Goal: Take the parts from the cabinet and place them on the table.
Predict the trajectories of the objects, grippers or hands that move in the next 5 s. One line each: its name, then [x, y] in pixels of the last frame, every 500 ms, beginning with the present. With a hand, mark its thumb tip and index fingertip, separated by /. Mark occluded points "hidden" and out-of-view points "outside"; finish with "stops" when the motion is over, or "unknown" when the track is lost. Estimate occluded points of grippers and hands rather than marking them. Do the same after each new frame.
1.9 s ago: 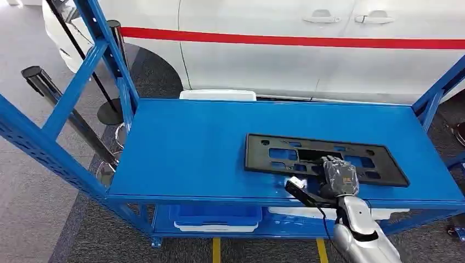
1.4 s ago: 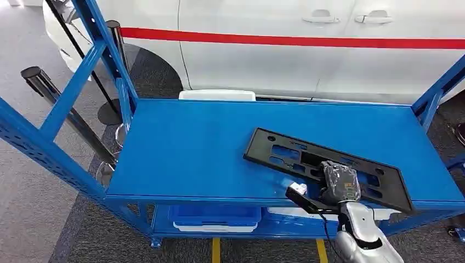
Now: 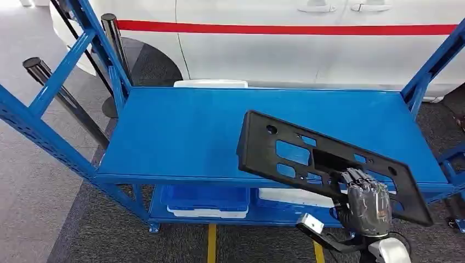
black license plate holder: [331, 166] [262, 148] [262, 151] [258, 154] [264, 162] [296, 181] [295, 165] [291, 159] [297, 172] [305, 176] [329, 180]
right robot hand: [338, 193]/[342, 174] [275, 175]/[275, 154] [274, 178]/[273, 157] [272, 182]/[270, 160] [277, 189]/[274, 167] [303, 205]/[303, 184] [302, 189]/[300, 167] [300, 184]/[298, 161] [303, 195]/[303, 174] [311, 200]/[310, 179] [337, 207]/[336, 184]

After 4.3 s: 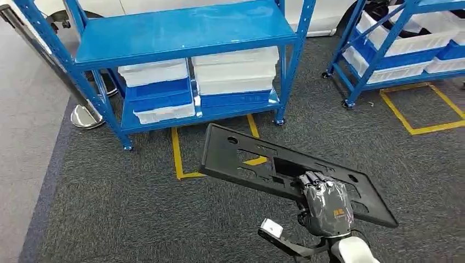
black license plate holder: [295, 174] [320, 179] [344, 183] [362, 184] [350, 175] [322, 171] [311, 169] [359, 159] [392, 151] [401, 150] [393, 150]
right robot hand: [301, 198]/[300, 177] [326, 204]/[325, 182] [352, 211]/[351, 187] [370, 215]/[369, 189] [357, 206]/[357, 180] [330, 199]/[329, 175] [318, 195]/[317, 171] [369, 193]/[367, 167] [404, 188]/[401, 161] [414, 187]/[411, 159] [401, 185]/[398, 158]

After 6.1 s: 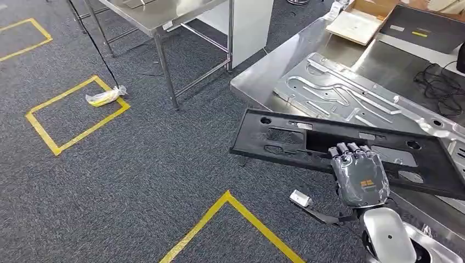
black license plate holder: [347, 152] [363, 159] [389, 150] [398, 154] [405, 147] [399, 144] [390, 142] [377, 148] [379, 145] [390, 137] [387, 134]
right robot hand: [336, 174]/[331, 149] [357, 185]/[351, 161] [397, 185]/[392, 157] [409, 193]/[405, 165] [418, 191]/[417, 161] [408, 183]/[408, 154] [397, 177]/[397, 149] [381, 178]/[378, 151] [383, 175]/[380, 149] [397, 171]/[395, 144] [392, 165]/[391, 139]

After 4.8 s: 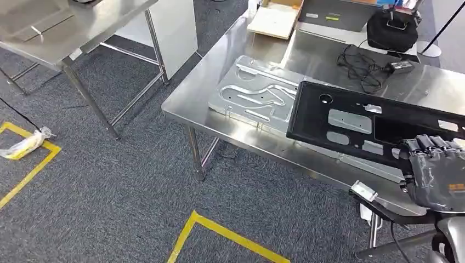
black license plate holder: [397, 132] [371, 136] [362, 142] [355, 166] [347, 189] [344, 201] [343, 201] [343, 201] [344, 202] [349, 204] [361, 211]
right robot hand: [405, 169]/[405, 142] [373, 160]/[371, 135] [365, 163]/[363, 140] [348, 182]/[349, 159] [332, 200]/[335, 177] [311, 219]/[323, 175] [312, 213]/[338, 171] [328, 189]/[362, 141] [285, 204]/[313, 136] [260, 215]/[281, 138] [261, 218]/[275, 151]

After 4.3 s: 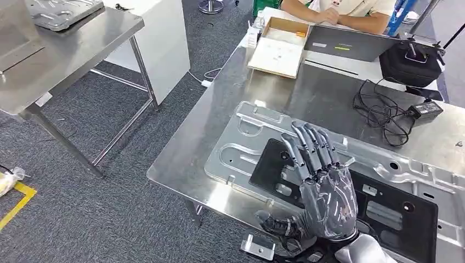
black license plate holder: [345, 202] [357, 209] [369, 215] [388, 226] [398, 241] [403, 249] hidden hidden hidden hidden hidden
right robot hand: [259, 214]/[283, 134] [260, 217]/[277, 147] [261, 219]/[271, 159] [267, 215]/[270, 162] [258, 211]/[257, 160] [242, 208]/[236, 157] [235, 212]/[227, 159] [241, 222]/[237, 169] [265, 238]/[265, 184] [264, 237]/[260, 184] [263, 236]/[260, 183]

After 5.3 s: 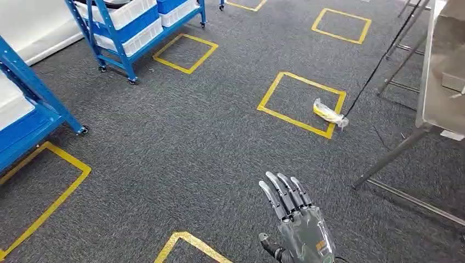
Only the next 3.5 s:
right robot hand: [262, 235]/[259, 182] [263, 236]/[261, 182] [262, 235]/[260, 182] [262, 239]/[263, 183] [254, 253]/[265, 190] [268, 249]/[277, 199] [300, 230]/[316, 200] outside

